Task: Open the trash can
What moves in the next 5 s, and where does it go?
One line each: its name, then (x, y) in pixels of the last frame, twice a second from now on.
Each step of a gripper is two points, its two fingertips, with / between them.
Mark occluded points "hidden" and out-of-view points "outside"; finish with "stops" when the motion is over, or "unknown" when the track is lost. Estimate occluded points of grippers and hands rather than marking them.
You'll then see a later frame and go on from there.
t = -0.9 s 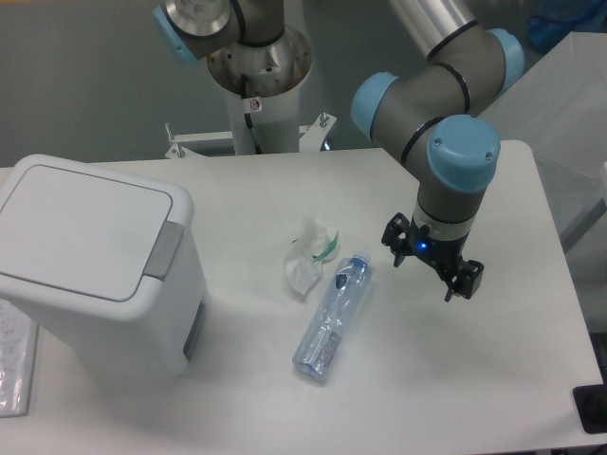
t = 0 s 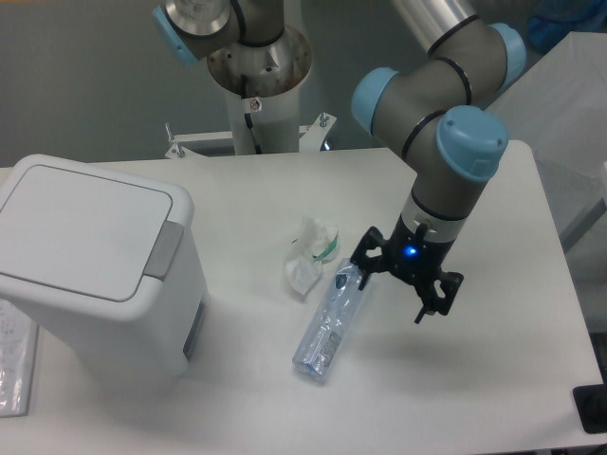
white trash can lid: (82, 230) (82, 230) (82, 230) (82, 230) (82, 230) (82, 230) (82, 230) (82, 230) (82, 230) (39, 198) (11, 188)
gripper: (418, 318)/(366, 288) (371, 316)/(310, 290) (293, 322)/(223, 288) (238, 298)/(171, 261) (246, 298)/(180, 268) (235, 286)/(170, 256) (230, 287)/(166, 258) (230, 287)/(166, 258) (230, 288)/(166, 259) (230, 289)/(167, 260) (235, 290)/(168, 259)

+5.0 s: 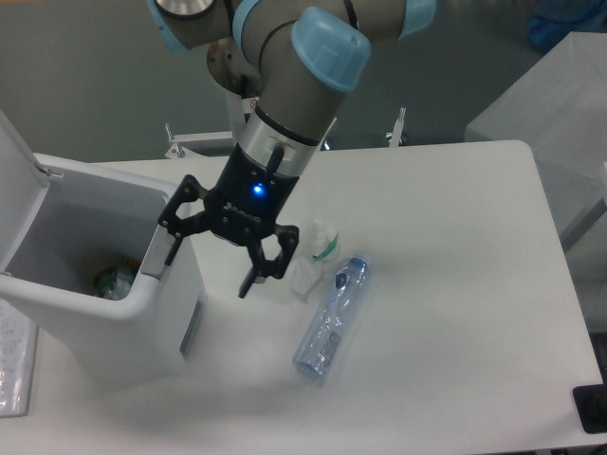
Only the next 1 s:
gripper: (235, 290)/(168, 259) (366, 321)/(300, 304) (428, 322)/(365, 305)

